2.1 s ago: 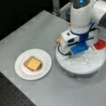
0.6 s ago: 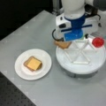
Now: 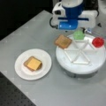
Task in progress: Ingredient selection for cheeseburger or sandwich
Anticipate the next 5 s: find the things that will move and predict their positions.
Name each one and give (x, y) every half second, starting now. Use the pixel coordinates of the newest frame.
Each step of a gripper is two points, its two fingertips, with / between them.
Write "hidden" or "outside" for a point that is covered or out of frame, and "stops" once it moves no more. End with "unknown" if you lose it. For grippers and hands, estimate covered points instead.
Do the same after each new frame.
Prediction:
gripper: (68, 31)/(83, 32) (63, 25)/(75, 28) (60, 22)/(71, 26) (56, 22)/(66, 24) (54, 27)/(62, 27) (54, 34)/(61, 32) (57, 38)/(63, 33) (56, 39)/(62, 34) (57, 41)/(61, 34) (57, 41)/(61, 34) (58, 41)/(61, 33)

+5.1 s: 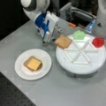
plain slice of brown bread: (63, 42) (63, 42) (63, 42) (63, 42) (64, 40) (63, 38) (60, 35) (53, 33) (49, 32) (42, 39) (34, 46)
gripper: (58, 42)/(61, 33) (58, 42)/(62, 34) (59, 42)/(62, 34) (59, 41)/(62, 35) (60, 39)/(61, 38) (59, 38)/(59, 36) (55, 35)/(56, 33) (48, 32)/(48, 31) (45, 31)/(45, 30) (34, 40)/(35, 39) (24, 49)/(24, 49)

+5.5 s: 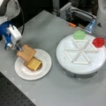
plain slice of brown bread: (26, 53) (27, 53) (28, 53) (29, 53) (29, 55) (30, 57) (31, 58) (31, 59) (32, 62) (33, 64) (33, 65)
gripper: (22, 52)/(23, 51) (23, 53)/(23, 52) (24, 52)/(24, 52) (24, 53)/(25, 52) (25, 54)/(25, 54) (26, 57)/(26, 57) (27, 57)/(27, 57) (27, 58)/(28, 58) (27, 58)/(28, 58) (26, 59)/(29, 58) (25, 58)/(29, 57)

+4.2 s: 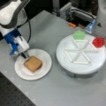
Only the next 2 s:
gripper: (27, 59)/(28, 58) (26, 59)/(30, 58) (25, 56)/(29, 55) (25, 46)/(30, 48) (31, 39)/(38, 45)

